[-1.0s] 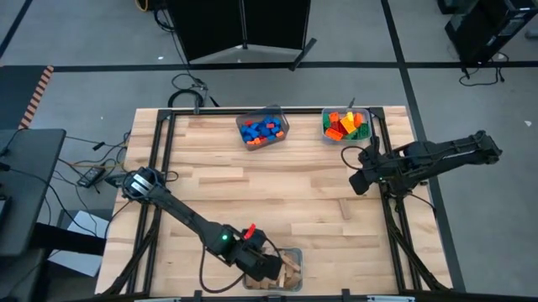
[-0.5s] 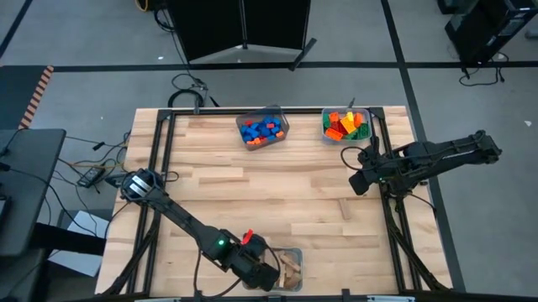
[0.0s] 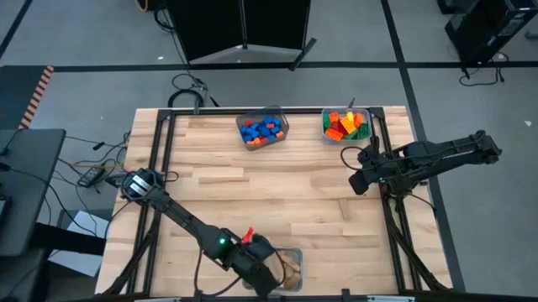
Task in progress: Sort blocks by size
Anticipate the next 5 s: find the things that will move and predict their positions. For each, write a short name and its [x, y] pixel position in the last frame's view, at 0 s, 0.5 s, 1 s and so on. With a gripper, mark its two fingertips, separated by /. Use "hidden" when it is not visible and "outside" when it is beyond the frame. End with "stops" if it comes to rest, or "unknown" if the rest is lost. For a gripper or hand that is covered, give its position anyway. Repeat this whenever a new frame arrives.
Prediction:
robot's left gripper: [264, 266]/[273, 278] [277, 236]/[278, 253] [232, 169]/[235, 184] [215, 156]/[218, 170] [218, 163]/[220, 176] [211, 164]/[212, 176] stops
robot's right gripper: [352, 178]/[358, 173] [340, 179]/[345, 174] [324, 180]/[331, 178] [322, 187]/[334, 186] [324, 191]/[338, 192] [326, 192]/[340, 193] [329, 193]/[343, 193] [337, 204]/[352, 200] [338, 213]/[344, 211] [321, 213]/[325, 210] [287, 246]/[289, 239]

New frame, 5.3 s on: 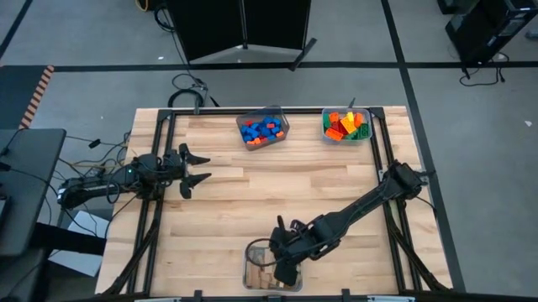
robot's right gripper: [278, 264]/[282, 251] [272, 262]/[277, 245] [266, 245]/[269, 227] [267, 208]/[268, 191] [294, 179]/[297, 165] [316, 177]/[317, 164] [322, 178]/[321, 165] [326, 181]/[326, 168] [331, 179]/[330, 164] stops

